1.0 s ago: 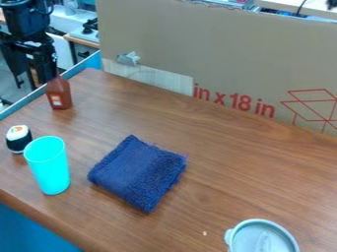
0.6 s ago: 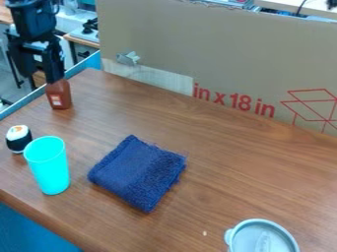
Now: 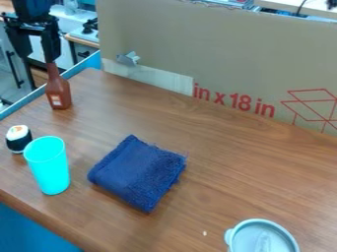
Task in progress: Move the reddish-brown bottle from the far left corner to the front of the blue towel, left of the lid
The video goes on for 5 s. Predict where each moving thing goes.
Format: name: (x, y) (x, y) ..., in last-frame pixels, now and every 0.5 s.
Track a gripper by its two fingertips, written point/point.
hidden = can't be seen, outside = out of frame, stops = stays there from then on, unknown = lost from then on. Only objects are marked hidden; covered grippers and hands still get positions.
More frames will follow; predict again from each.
reddish-brown bottle: (57, 88) (57, 88) (60, 88) (71, 80) (86, 47) (133, 97) (140, 151) (147, 205) (148, 224) (148, 228) (144, 227)
black robot gripper: (25, 57)/(52, 62) (33, 66)/(59, 69) (47, 73)/(67, 75) (59, 66)/(70, 67) (68, 28)/(81, 31) (119, 75)/(131, 81) (129, 126)/(140, 135) (138, 177)/(150, 190) (140, 196)/(151, 211) (138, 193)/(151, 210) (115, 161)/(137, 189)

